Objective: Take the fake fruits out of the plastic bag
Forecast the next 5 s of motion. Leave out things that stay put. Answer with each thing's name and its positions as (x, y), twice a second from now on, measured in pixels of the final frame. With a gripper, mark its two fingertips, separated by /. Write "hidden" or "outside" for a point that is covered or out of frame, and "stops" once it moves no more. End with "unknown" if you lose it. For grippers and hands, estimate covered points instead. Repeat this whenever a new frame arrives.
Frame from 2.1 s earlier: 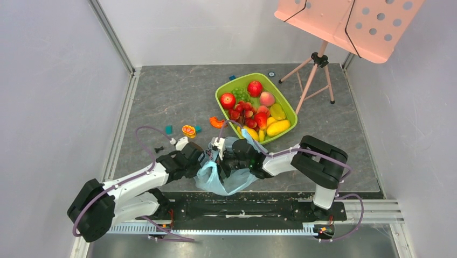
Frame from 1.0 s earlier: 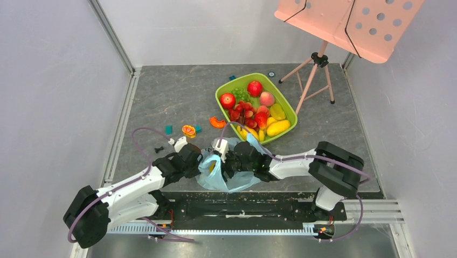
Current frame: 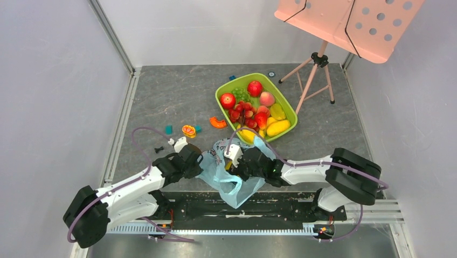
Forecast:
yellow fake pear: (229, 165) (229, 164) (233, 162) (239, 164) (241, 166) (242, 168) (243, 170) (244, 165) (247, 163) (248, 173) (247, 170)
robot's right gripper: (227, 178)/(235, 163) (222, 178)/(231, 161) (225, 174)/(232, 160) (233, 166)/(242, 151) (236, 174)/(248, 158) (235, 167)/(250, 154) (238, 167)/(252, 156) (241, 161)/(253, 150) (241, 159)/(251, 147) (243, 178)/(252, 164) (240, 180)/(250, 163)

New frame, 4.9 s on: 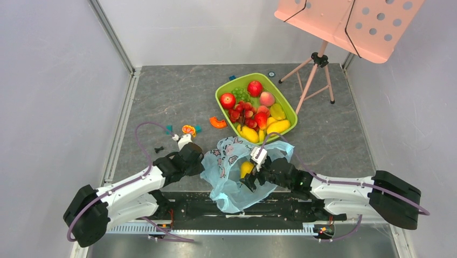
yellow fake pear: (247, 170) (247, 172) (247, 173) (247, 175) (246, 176) (245, 179) (244, 175) (239, 171) (245, 182) (238, 173) (225, 151)
robot's right gripper: (240, 180)/(250, 162) (241, 180)/(250, 164) (241, 170)/(250, 153) (240, 174)/(254, 161) (237, 169)/(253, 164) (241, 171)/(252, 168) (240, 166)/(251, 162) (234, 163)/(243, 156) (241, 177)/(248, 168) (238, 171)/(244, 161) (225, 146)/(234, 136)

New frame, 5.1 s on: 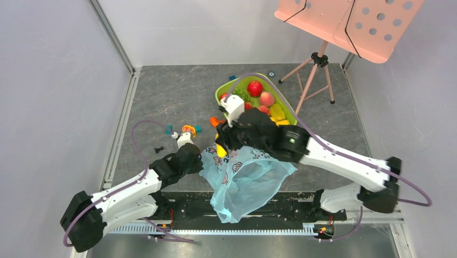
light blue plastic bag: (243, 175) (243, 173) (243, 172) (243, 172) (243, 172) (243, 172) (243, 179) (236, 186) (230, 164) (223, 148) (213, 156)
yellow fake pear: (222, 146) (233, 107) (247, 94) (249, 95) (252, 98) stops
robot's left gripper: (201, 163)/(201, 163) (200, 162)/(200, 162) (199, 162)/(199, 162) (196, 164)/(200, 164) (197, 162)/(206, 160) (197, 158)/(208, 156) (198, 158)/(209, 157) (198, 158)/(209, 156) (182, 148)/(192, 145) (172, 145)/(183, 142) (173, 146)/(185, 142)
robot's right gripper: (218, 138)/(228, 129) (227, 98)/(237, 93) (241, 88)/(251, 85) (237, 92)/(253, 87) (249, 82)/(269, 76) (262, 120)/(280, 110) (256, 164)/(266, 151) (249, 165)/(249, 165) (243, 132)/(243, 132) (229, 126)/(229, 126) (227, 128)/(243, 118)

